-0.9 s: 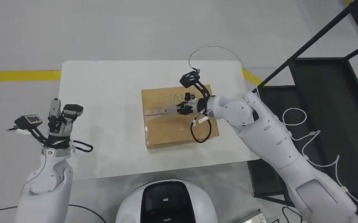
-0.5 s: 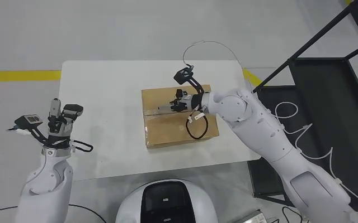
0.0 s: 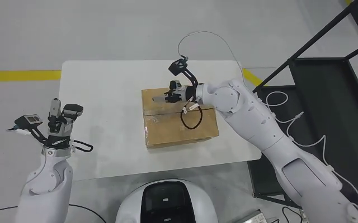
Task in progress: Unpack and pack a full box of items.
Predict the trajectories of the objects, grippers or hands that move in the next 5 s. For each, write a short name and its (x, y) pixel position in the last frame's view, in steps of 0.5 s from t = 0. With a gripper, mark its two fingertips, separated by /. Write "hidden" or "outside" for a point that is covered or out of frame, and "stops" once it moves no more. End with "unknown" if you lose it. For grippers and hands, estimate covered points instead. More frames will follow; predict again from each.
robot's right gripper: (153, 101)/(170, 87) (156, 107)/(174, 96) (163, 105)/(182, 96) (169, 95)/(185, 90) (155, 103)/(171, 96) (164, 100)/(182, 95) (173, 98)/(191, 95) (186, 94)/(204, 95) (187, 94)/(197, 100) (147, 105)/(161, 111) (132, 107)/(148, 113)

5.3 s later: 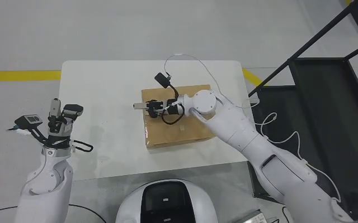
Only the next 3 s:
robot's right gripper: (134, 105)/(150, 111) (153, 103)/(160, 115) (166, 95)/(171, 108) (185, 93)/(186, 108) (205, 84)/(205, 100) (231, 77)/(223, 92) (244, 72)/(231, 87)

